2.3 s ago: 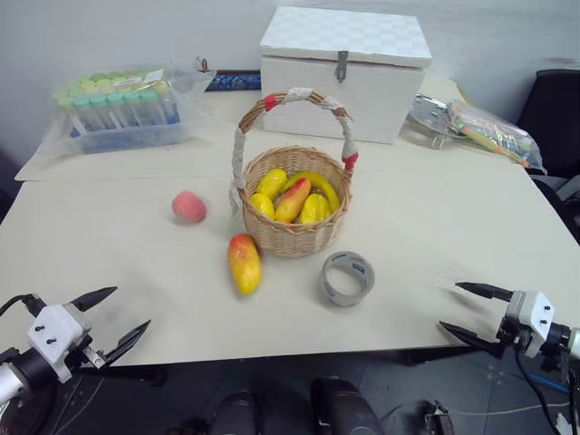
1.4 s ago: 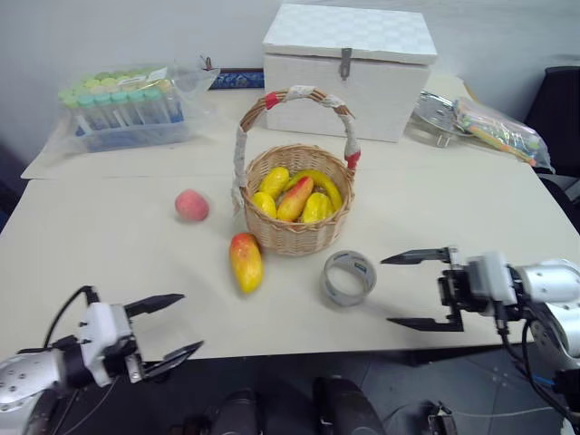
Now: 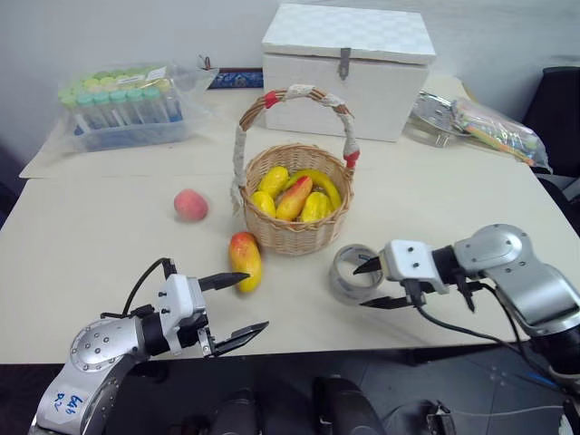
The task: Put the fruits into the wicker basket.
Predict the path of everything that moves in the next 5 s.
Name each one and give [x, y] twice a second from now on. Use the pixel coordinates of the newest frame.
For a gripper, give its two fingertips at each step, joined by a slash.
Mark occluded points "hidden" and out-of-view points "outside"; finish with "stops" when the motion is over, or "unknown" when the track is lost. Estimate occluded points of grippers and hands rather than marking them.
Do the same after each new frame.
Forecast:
clear tape roll: [355, 275] [395, 254] [439, 229] [467, 214] [471, 217] stops
pink peach: [191, 205] [191, 205] [191, 205] [191, 205] [191, 205] [191, 205] [193, 204] [194, 204] [221, 199] [271, 188] [283, 183]
left gripper: [250, 275]/[269, 322] [252, 267]/[272, 313] [252, 256]/[275, 301] [210, 260]/[232, 298] [73, 303]/[81, 319] [81, 235]/[103, 242] [159, 183]/[188, 190] [185, 194]/[211, 204] [214, 190]/[241, 215] [266, 185]/[291, 207] [258, 178]/[281, 208]
right gripper: [353, 273]/[359, 304] [390, 253]/[389, 278] [438, 225]/[431, 246] [460, 195]/[442, 225] [388, 225]/[372, 270] [364, 227]/[344, 274] [371, 224]/[347, 268] [380, 222]/[353, 264] [408, 203]/[382, 248] [409, 194]/[389, 243] [387, 197]/[371, 248]

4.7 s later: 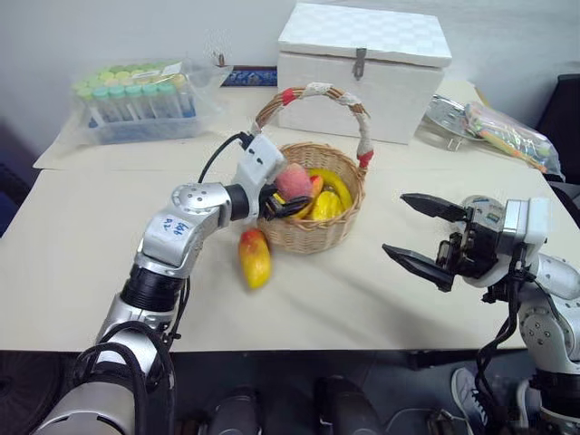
clear tape roll: [472, 218] [472, 218] [472, 218] [472, 218] [472, 218] [472, 218] [466, 214] [460, 209] hidden hidden [478, 211]
pink peach: [293, 183] [276, 182] [280, 183] [280, 183] [280, 183] [280, 183] [276, 182] [271, 181] [279, 179] [298, 176] [365, 166]
red-yellow mango: [247, 262] [247, 262] [247, 262] [241, 259] [234, 255] [223, 247] [254, 220] [284, 193] [306, 183] [322, 186] [380, 182]
wicker basket with fruit: [297, 187] [297, 187] [297, 187] [297, 187] [297, 187] [297, 187] [295, 184] [293, 181] [299, 180] [319, 179] [382, 171]
left gripper: [288, 186]/[311, 199] [237, 173]/[262, 213] [88, 275]/[123, 299] [140, 265]/[169, 283] [186, 258]/[208, 272] [218, 246]/[232, 263] [223, 223]/[239, 250] [227, 200]/[246, 238] [215, 212]/[233, 255] [210, 230]/[230, 270] [216, 237]/[233, 274]
right gripper: [400, 196]/[382, 245] [378, 198]/[363, 250] [347, 244]/[350, 304] [348, 237]/[347, 296] [353, 233]/[349, 290] [367, 220]/[356, 274] [363, 187]/[350, 230] [359, 154]/[343, 185] [349, 145]/[335, 168] [359, 158]/[353, 170] [421, 164]/[415, 170]

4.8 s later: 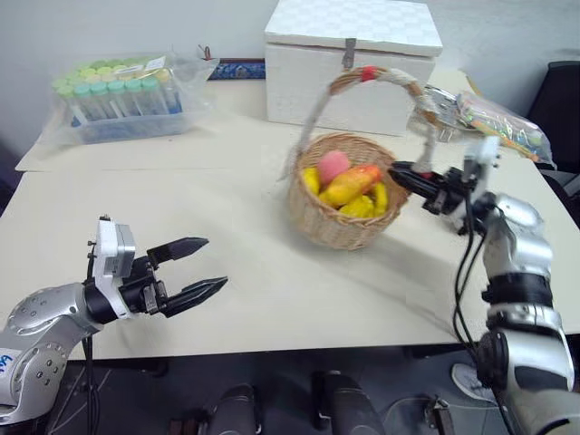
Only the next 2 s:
clear tape roll: [473, 208] [485, 215] [509, 221] stops
pink peach: [333, 169] [411, 161] [440, 162] stops
red-yellow mango: [352, 185] [423, 178] [449, 179] stops
wicker basket with fruit: [353, 173] [424, 168] [448, 169] stops
left gripper: [209, 241]/[228, 278] [227, 230]/[241, 268] [229, 229]/[243, 267] [195, 258]/[212, 297] [175, 278]/[197, 316]
right gripper: [392, 164]/[388, 170] [463, 164]/[455, 169] [481, 167]/[461, 170] [451, 221]/[441, 252] [388, 259]/[390, 305]

